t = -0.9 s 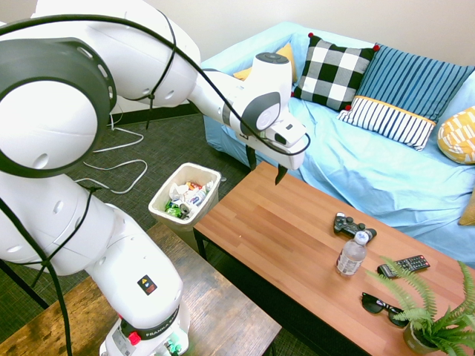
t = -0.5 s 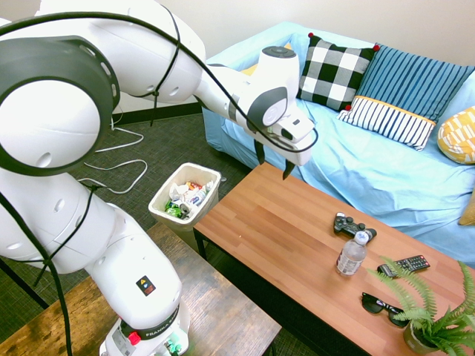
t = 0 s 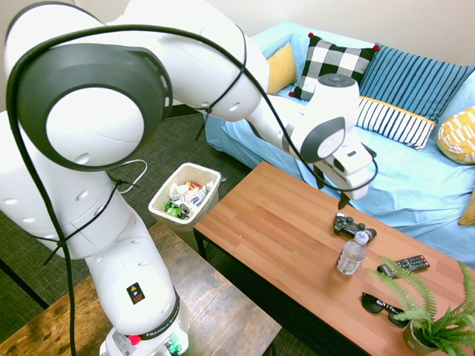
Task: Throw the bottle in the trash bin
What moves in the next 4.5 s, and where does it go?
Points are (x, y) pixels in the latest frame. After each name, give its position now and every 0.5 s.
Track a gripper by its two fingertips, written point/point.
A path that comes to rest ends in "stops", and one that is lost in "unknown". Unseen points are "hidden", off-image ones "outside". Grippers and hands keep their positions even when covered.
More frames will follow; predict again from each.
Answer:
clear plastic bottle: (352, 254) (352, 254) (352, 254) (352, 254) (352, 254) (352, 252) (339, 209) (269, 171) (221, 157) (200, 163)
gripper: (340, 206)/(322, 187) (367, 240)/(350, 219) (366, 256)/(352, 235) (364, 256)/(351, 235) (363, 254)/(351, 236) (362, 245)/(356, 237) (351, 208)/(344, 200) (268, 145)/(262, 140) (206, 145)/(202, 142) (189, 157)/(184, 154)

